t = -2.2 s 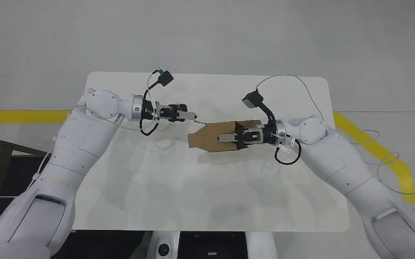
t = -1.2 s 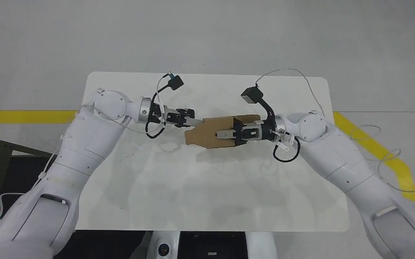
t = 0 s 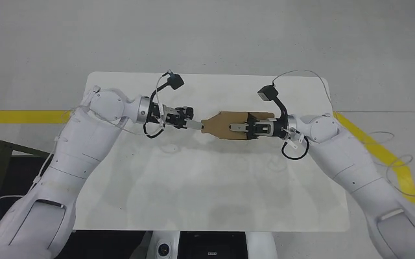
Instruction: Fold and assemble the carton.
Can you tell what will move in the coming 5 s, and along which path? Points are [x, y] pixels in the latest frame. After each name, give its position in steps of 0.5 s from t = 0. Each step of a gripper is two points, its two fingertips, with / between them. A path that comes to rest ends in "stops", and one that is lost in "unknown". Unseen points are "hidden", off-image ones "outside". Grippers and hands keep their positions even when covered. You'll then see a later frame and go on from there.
brown cardboard carton: [236, 126] [233, 126] [230, 126] stops
robot's left gripper: [193, 117]/[203, 128] [192, 119]/[205, 127] [192, 120]/[203, 125] [195, 121]/[205, 126] [197, 122]/[206, 127] [198, 123]/[207, 127] [201, 124]/[209, 127] [201, 126]/[208, 128] [202, 125]/[205, 127] [204, 125]/[207, 126] [197, 120]/[201, 120]
robot's right gripper: [229, 127]/[229, 127] [224, 128]/[223, 128] [218, 129]/[218, 129] [213, 130]/[213, 130] [213, 130]/[213, 130] [212, 130]/[212, 130] [212, 129]/[212, 129] [213, 129]/[213, 129] [212, 128]/[212, 128] [212, 127]/[211, 127] [215, 129]/[215, 129]

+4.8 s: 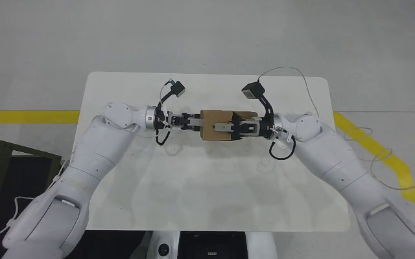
brown cardboard carton: [224, 125] [230, 129] [216, 133] [212, 135] [216, 137] [219, 139] stops
robot's left gripper: [203, 123]/[206, 123] [191, 110]/[196, 117] [179, 103]/[187, 118] [177, 104]/[186, 119] [174, 102]/[187, 125] [180, 109]/[192, 143] [183, 111]/[193, 146] [189, 117]/[197, 154] [196, 118]/[206, 155] [200, 122]/[209, 159] [205, 121]/[214, 157]
robot's right gripper: [213, 127]/[213, 127] [217, 130]/[217, 130] [203, 135]/[203, 135] [197, 133]/[202, 135] [203, 136]/[208, 137] [209, 139]/[213, 140] [215, 142]/[220, 143] [225, 138]/[230, 137] [234, 138]/[234, 138] [234, 137]/[234, 137] [239, 150]/[239, 150]

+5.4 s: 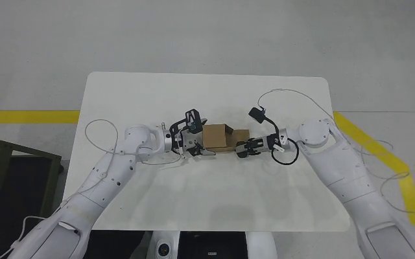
robot's right gripper: [234, 150]/[234, 150] [227, 145]/[227, 145] [219, 145]/[219, 145] [223, 143]/[223, 143] [234, 138]/[234, 138] [229, 141]/[229, 141] [218, 143]/[218, 143] [227, 139]/[227, 139] [240, 138]/[246, 140] [246, 142]/[251, 144] [240, 146]/[246, 148]

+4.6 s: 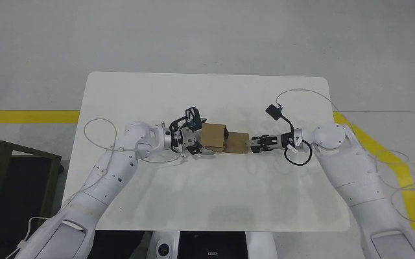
brown cardboard carton: [220, 139] [220, 139] [217, 139] [212, 139] stops
robot's right gripper: [245, 143]/[250, 145] [238, 145]/[245, 148] [230, 142]/[235, 143] [223, 141]/[226, 143] [221, 142]/[223, 145] [221, 143]/[223, 146] [220, 143]/[224, 145] [217, 143]/[221, 144] [216, 144]/[221, 145] [222, 144]/[226, 145] [224, 145]/[224, 145]

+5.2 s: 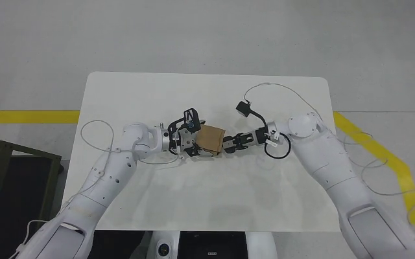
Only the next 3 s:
robot's left gripper: [204, 123]/[212, 157] [205, 123]/[213, 157] [200, 121]/[208, 155] [181, 101]/[194, 134] [145, 73]/[166, 100] [124, 51]/[149, 75] [124, 49]/[150, 73]
robot's right gripper: [222, 146]/[222, 146] [219, 146]/[219, 146] [224, 141]/[224, 141] [236, 129]/[240, 123] [254, 113]/[267, 91] [264, 95]/[288, 68] [265, 94]/[289, 67]

